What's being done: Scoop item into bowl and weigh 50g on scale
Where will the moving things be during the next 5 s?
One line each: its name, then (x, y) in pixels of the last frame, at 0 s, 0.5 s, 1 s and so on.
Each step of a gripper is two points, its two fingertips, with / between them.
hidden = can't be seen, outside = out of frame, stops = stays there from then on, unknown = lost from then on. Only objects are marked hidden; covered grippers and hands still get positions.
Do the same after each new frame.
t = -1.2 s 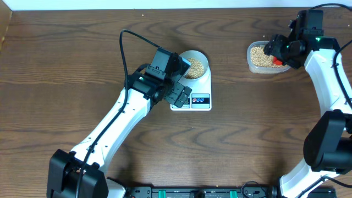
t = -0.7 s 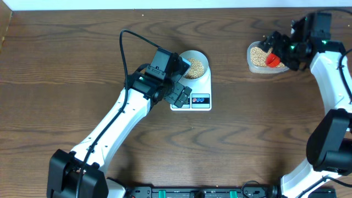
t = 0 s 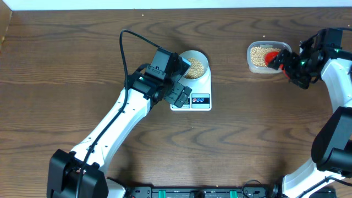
robot's left gripper: (165, 75)/(186, 91) (165, 75)/(186, 91) (165, 75)/(186, 91) (162, 74)/(183, 90) (162, 74)/(183, 90) (162, 74)/(183, 90) (162, 74)/(183, 90) (162, 74)/(183, 89) (157, 76)/(179, 92) (115, 66)/(143, 76) (100, 82)/(132, 91)
robot's right gripper: (270, 65)/(289, 79) (276, 75)/(300, 86) (286, 81)/(317, 87) (290, 95)/(326, 99) (291, 99)/(330, 101) (270, 107)/(304, 102) (265, 112)/(298, 108) stops

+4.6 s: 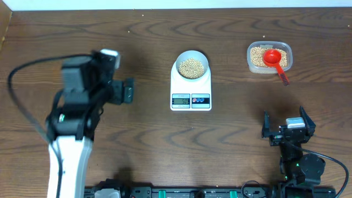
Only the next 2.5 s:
robot's left gripper: (103, 69)/(132, 77) (103, 89)/(134, 98) (105, 105)/(135, 111) (102, 107)/(132, 111) stops

